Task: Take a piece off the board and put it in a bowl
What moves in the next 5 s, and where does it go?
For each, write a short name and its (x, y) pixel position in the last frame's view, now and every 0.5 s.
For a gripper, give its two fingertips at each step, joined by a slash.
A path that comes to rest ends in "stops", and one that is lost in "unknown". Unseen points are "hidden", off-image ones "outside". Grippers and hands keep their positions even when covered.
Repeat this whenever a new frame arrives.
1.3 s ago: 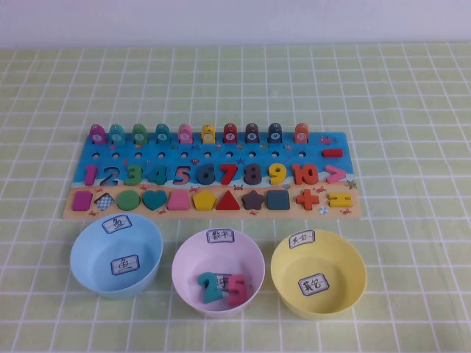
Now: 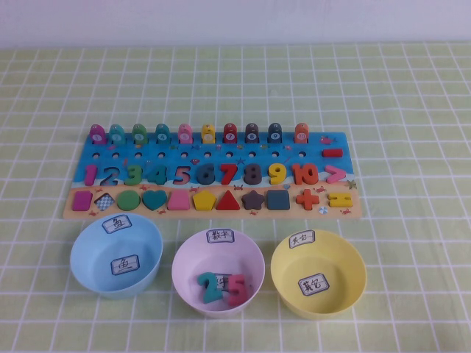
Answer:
green circle piece: (128, 200) (128, 200) (128, 200) (128, 200) (128, 200) (128, 200) (128, 200) (128, 200) (128, 200) (126, 199) (187, 192)
robot's left gripper: outside outside outside (37, 172)/(37, 172) (113, 165)/(119, 167) (104, 184)/(133, 195) (103, 176)/(131, 187) (112, 195)/(135, 206) (114, 197)/(137, 208) (118, 199)/(133, 206) (107, 148)/(124, 155)

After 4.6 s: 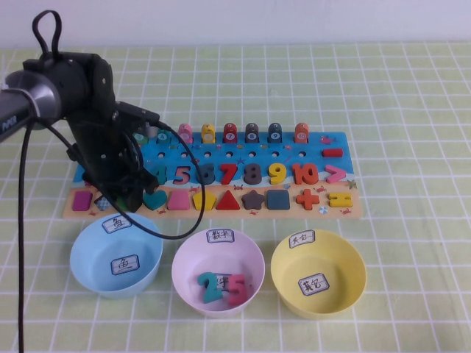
green circle piece: (126, 199) (203, 190) (280, 181) (290, 216) (301, 251) (309, 279) stops
robot's left gripper: (118, 199)/(133, 206) (112, 132)/(130, 139) (267, 166)/(283, 183) (310, 254)/(324, 272) (298, 246)/(317, 276) (278, 156)/(279, 157) (201, 204)/(201, 205) (136, 284)/(136, 284) (59, 256)/(59, 256) outside outside

